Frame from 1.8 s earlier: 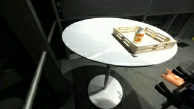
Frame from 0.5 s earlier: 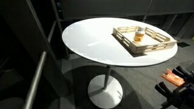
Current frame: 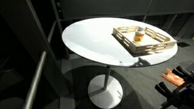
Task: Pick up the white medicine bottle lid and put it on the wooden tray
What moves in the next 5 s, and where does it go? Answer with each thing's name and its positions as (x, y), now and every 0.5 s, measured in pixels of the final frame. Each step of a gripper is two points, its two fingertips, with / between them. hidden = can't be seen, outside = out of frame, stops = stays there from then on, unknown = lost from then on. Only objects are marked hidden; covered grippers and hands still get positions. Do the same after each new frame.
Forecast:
gripper: outside outside outside (154, 11)/(141, 10) (155, 19)/(142, 18) (155, 24)/(142, 24) (154, 26)/(141, 27) (152, 26)/(139, 27) (149, 26)/(137, 27) (146, 28)/(137, 28) (146, 27)/(137, 28)

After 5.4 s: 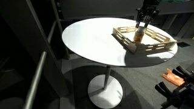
white medicine bottle lid: (142, 28) (142, 28) (141, 28) (141, 28) (141, 28) (141, 28) (141, 28) (141, 28) (142, 25) (143, 23) (149, 22)
gripper: (145, 27)/(137, 28) (144, 27)/(137, 28) (143, 27)/(137, 27) (143, 23)/(137, 23) (146, 21)/(136, 21) (147, 23)/(135, 24) (144, 28)/(136, 28) (143, 27)/(137, 27) (143, 24)/(138, 24) (146, 23)/(140, 23) (151, 22)/(146, 22)

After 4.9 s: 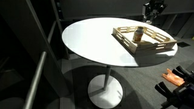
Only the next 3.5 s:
white medicine bottle lid: (149, 22) (150, 24) (148, 30) (146, 32) stops
gripper: (151, 22)/(145, 22) (152, 24)/(147, 24) (150, 29)/(144, 29) (148, 32)/(143, 32) (152, 30)/(140, 30) (153, 23)/(141, 24) (160, 12)/(148, 11) outside

